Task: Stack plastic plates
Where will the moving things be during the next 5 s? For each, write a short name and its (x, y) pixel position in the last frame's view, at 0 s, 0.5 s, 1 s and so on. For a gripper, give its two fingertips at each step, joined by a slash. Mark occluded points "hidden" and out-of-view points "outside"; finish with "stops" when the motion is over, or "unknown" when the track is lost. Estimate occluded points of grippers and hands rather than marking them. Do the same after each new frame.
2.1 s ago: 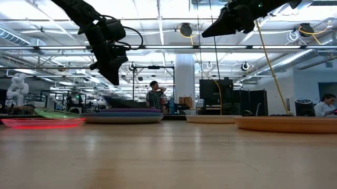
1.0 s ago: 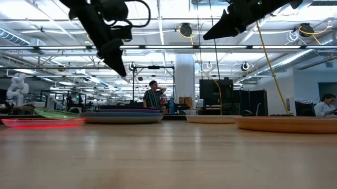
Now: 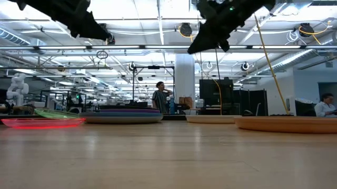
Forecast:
beige plastic plate: (214, 119) (214, 119) (214, 119) (213, 119) (212, 119) (196, 104) (181, 89) (158, 79) (136, 94) (136, 99) (135, 105)
robot's left gripper: (107, 38)/(109, 36) (107, 38)/(108, 36) (106, 39)/(108, 37) (106, 39)/(108, 37) (106, 40)/(108, 37) (106, 39)/(108, 37) (106, 39)/(108, 37) (107, 37)/(109, 35) (107, 37)/(109, 35) (106, 39)/(108, 37) (104, 44)/(106, 42)
robot's right gripper: (189, 53)/(189, 53) (203, 90)/(203, 90) (202, 112)/(207, 111) (201, 124)/(204, 123) (200, 122)/(200, 122) (190, 102)/(190, 102) (170, 87)/(170, 87) (149, 76)/(149, 76) (132, 93)/(132, 92) (131, 88)/(133, 87) (158, 58)/(160, 57)

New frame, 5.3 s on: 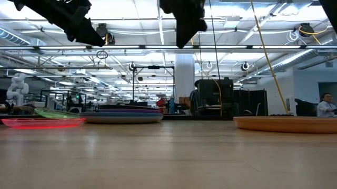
orange plastic plate: (291, 124) (291, 124) (291, 124) (283, 121) (242, 106) (202, 91) (164, 87) (146, 95) (141, 102) (141, 104) (142, 106)
robot's right gripper: (180, 48)/(181, 49) (216, 42)/(219, 45) (271, 104)/(272, 102) (260, 124)/(263, 121) (252, 122)/(252, 122) (204, 90)/(204, 90) (158, 87)/(158, 87) (150, 92)/(150, 92) (147, 99)/(147, 97) (143, 89)/(144, 86) (171, 92)/(171, 92)

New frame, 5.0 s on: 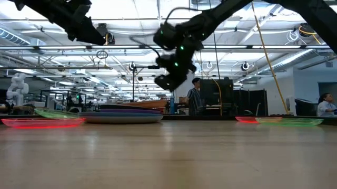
orange plastic plate: (142, 106) (135, 106) stops
translucent green plate: (289, 122) (289, 122) (289, 122) (289, 122) (289, 122) (289, 122) (289, 122) (289, 122) (288, 121) (276, 118) (212, 95)
robot's right gripper: (171, 92)/(171, 92) (161, 97)/(161, 97) (185, 90)/(185, 90) (209, 88)/(209, 88) (217, 87)/(219, 84) (234, 84)/(237, 79) (259, 104)/(264, 100) (261, 119)/(268, 116) (263, 119)/(266, 117) (259, 118)/(260, 118) (205, 83)/(206, 83)

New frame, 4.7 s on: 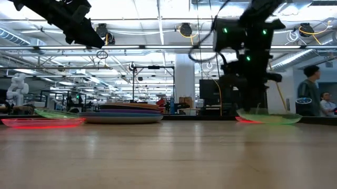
translucent green plate: (269, 117) (184, 87) (145, 82) hidden hidden hidden hidden hidden hidden hidden hidden
robot's left gripper: (102, 46)/(105, 44) (103, 45)/(105, 43) (104, 43)/(107, 40) (104, 44)/(106, 41) (103, 45)/(106, 42) (99, 50)/(102, 47) (108, 54)/(110, 50) (118, 67)/(120, 64) (123, 56)/(124, 54) (121, 51)/(122, 51) (116, 56)/(116, 57)
robot's right gripper: (249, 110)/(250, 110) (176, 66)/(176, 66) (137, 76)/(137, 76) (131, 86)/(132, 85) (130, 83)/(133, 82) (132, 73)/(134, 72) (174, 70)/(174, 69) (186, 70)/(187, 70) (194, 80)/(195, 80) (202, 88)/(204, 88) (201, 87)/(204, 88)

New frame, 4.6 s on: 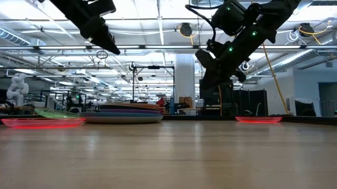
translucent pink plate: (259, 120) (259, 120) (259, 120) (259, 120) (259, 120) (259, 120) (259, 120) (259, 120) (256, 118) (236, 110) (188, 103)
robot's left gripper: (119, 52)/(120, 53) (114, 57)/(114, 59) (108, 49)/(108, 49) (107, 50)/(107, 50) (107, 50)/(107, 50) (109, 47)/(110, 48) (109, 47)/(110, 48) (108, 48)/(109, 49) (108, 48)/(109, 49) (108, 48)/(109, 49) (112, 43)/(113, 43)
robot's right gripper: (202, 87)/(204, 88) (201, 87)/(204, 88) (220, 93)/(223, 93) (237, 98)/(240, 98) (236, 98)/(236, 98) (210, 99)/(215, 100) (234, 111)/(240, 108) (241, 119)/(246, 116) (243, 122)/(244, 122) (223, 103)/(223, 103) (160, 77)/(160, 77)

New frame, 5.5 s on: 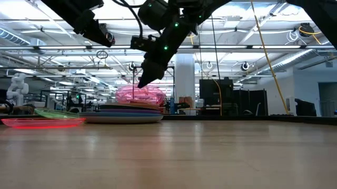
robot's left gripper: (110, 46)/(111, 46) (109, 47)/(110, 47) (103, 54)/(104, 53) (76, 65)/(78, 62) (58, 92)/(61, 90) (65, 113)/(69, 114) (60, 128)/(62, 132) (60, 128)/(62, 132) (61, 127)/(62, 129) (62, 113)/(61, 116) (72, 96)/(69, 98)
robot's right gripper: (141, 88)/(142, 87) (143, 88)/(144, 86) (180, 104)/(180, 101) (185, 78)/(185, 76) (192, 45)/(193, 45) stops

